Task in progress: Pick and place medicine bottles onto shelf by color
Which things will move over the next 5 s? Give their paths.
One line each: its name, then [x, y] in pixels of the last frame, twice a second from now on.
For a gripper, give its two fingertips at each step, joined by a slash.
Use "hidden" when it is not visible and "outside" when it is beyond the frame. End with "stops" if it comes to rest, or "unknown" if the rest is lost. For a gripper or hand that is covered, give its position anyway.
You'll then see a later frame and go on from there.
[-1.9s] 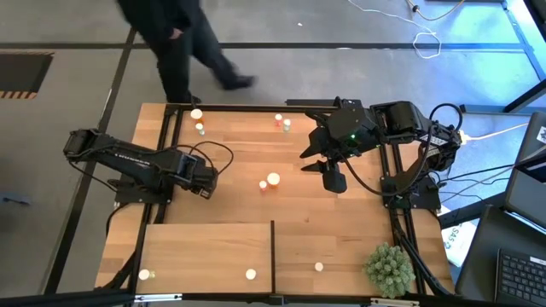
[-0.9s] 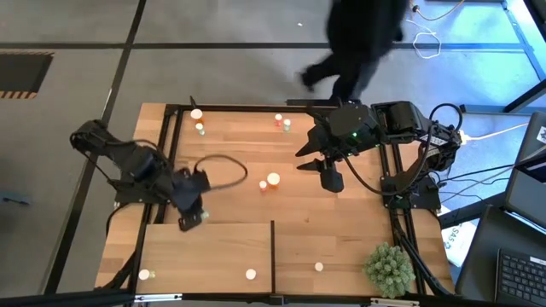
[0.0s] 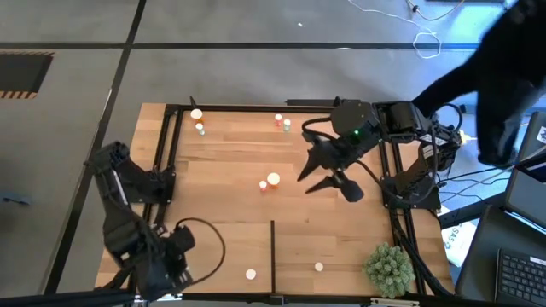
robot's left gripper: [181, 261]/[184, 268] [177, 266]/[181, 272] [176, 266]/[180, 272] [177, 268]/[181, 274] [177, 268]/[181, 274] [176, 270]/[180, 276] [176, 272]/[181, 278] [173, 270]/[180, 279] [171, 268]/[182, 281] [169, 264]/[179, 279] [170, 259]/[179, 275]

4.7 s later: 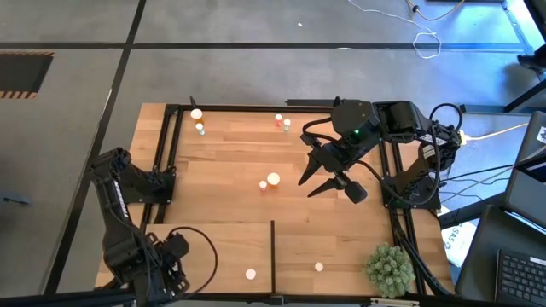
robot's left gripper: [169, 262]/[179, 277] [171, 253]/[180, 268] [201, 202]/[209, 218] [209, 173]/[216, 190] [210, 165]/[218, 180] [211, 159]/[220, 173] [206, 151]/[214, 166] [204, 151]/[212, 166] [204, 156]/[210, 172] [211, 153]/[213, 169] [210, 156]/[211, 171]
robot's right gripper: [308, 197]/[299, 186] [308, 197]/[299, 186] [308, 197]/[299, 186] [306, 197]/[298, 185] [302, 159]/[303, 147] [312, 154]/[315, 145] [304, 175]/[303, 166] [297, 168]/[298, 157] [289, 174]/[289, 162] stops

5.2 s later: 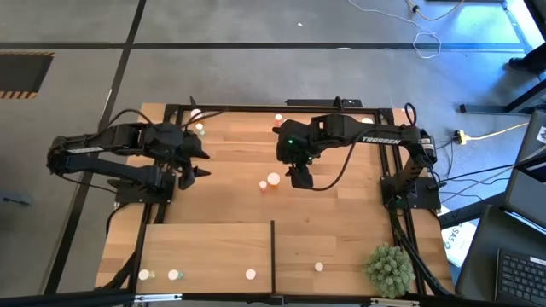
robot's right gripper: [286, 176]/[286, 164] [286, 176]/[286, 164] [281, 174]/[281, 163] [281, 175]/[280, 160] [280, 182]/[278, 167] [276, 183]/[274, 169] [277, 186]/[274, 172] [273, 190]/[272, 176] [273, 188]/[272, 177] [273, 183]/[273, 172] [271, 177]/[271, 165]

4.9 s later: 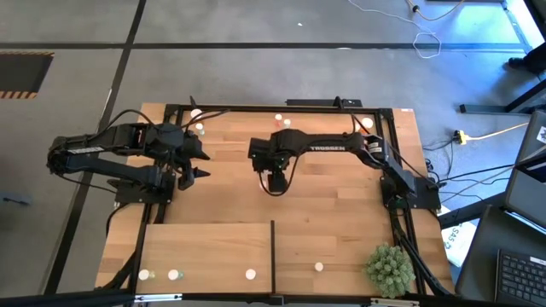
large orange bottle with white cap: [270, 175] hidden [259, 176] [253, 172] [249, 172] [245, 171] [240, 170] stops
robot's left gripper: [211, 159]/[211, 174] [211, 157]/[211, 172] [212, 154]/[213, 169] [223, 151]/[224, 166] [236, 160]/[236, 176] [244, 163]/[243, 179] stops
robot's right gripper: [273, 179]/[272, 168] [269, 171]/[269, 159] [266, 182]/[264, 169] [255, 177]/[253, 165] [250, 176]/[249, 163] [248, 176]/[247, 163] [242, 175]/[241, 162] stops

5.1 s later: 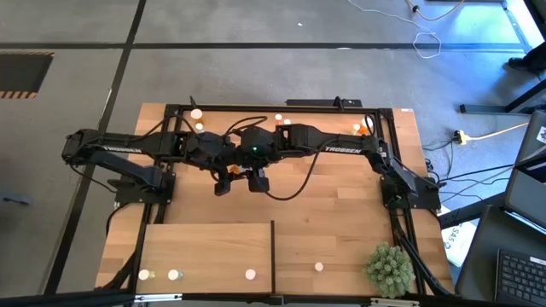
large orange bottle with white cap: [237, 167] [237, 166] [238, 166] [238, 166] [238, 166] [236, 165] [231, 172] [221, 192] [213, 210] [213, 220] [213, 230]
robot's left gripper: [246, 165]/[246, 177] [246, 165]/[246, 176] [246, 165]/[246, 176] [246, 166]/[246, 176] [246, 166]/[246, 175] [245, 165]/[245, 174] [236, 169]/[235, 179] [228, 196]/[224, 207] [221, 214]/[216, 225] [223, 234]/[218, 246] [228, 228]/[227, 240]
robot's right gripper: [240, 174]/[240, 160] [241, 174]/[239, 160] [241, 172]/[240, 158] [242, 172]/[240, 157] [243, 171]/[241, 156] [249, 169]/[247, 153] [256, 161]/[255, 144] [269, 175]/[263, 158] [278, 186]/[267, 171] [270, 177]/[261, 160] [270, 177]/[261, 160]

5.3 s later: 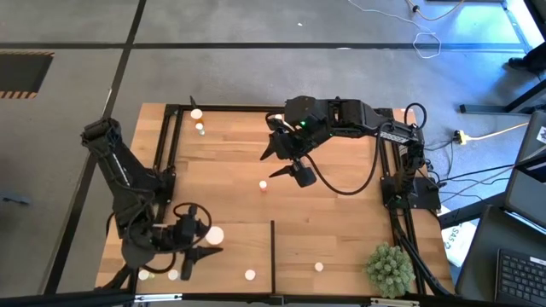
large orange bottle with white cap: [213, 236] [209, 242] [206, 247] [201, 241] [203, 238] [207, 243] [208, 250] [212, 253] [213, 259] [212, 262] [212, 264]
robot's left gripper: [225, 237]/[224, 250] [220, 247]/[215, 260] [217, 249]/[209, 261] [212, 244]/[202, 253] [212, 242]/[201, 249] [214, 249]/[202, 254] [217, 257]/[205, 261] [221, 261]/[209, 265] [221, 268]/[209, 271] [221, 271]/[209, 274] [219, 274]/[207, 277]

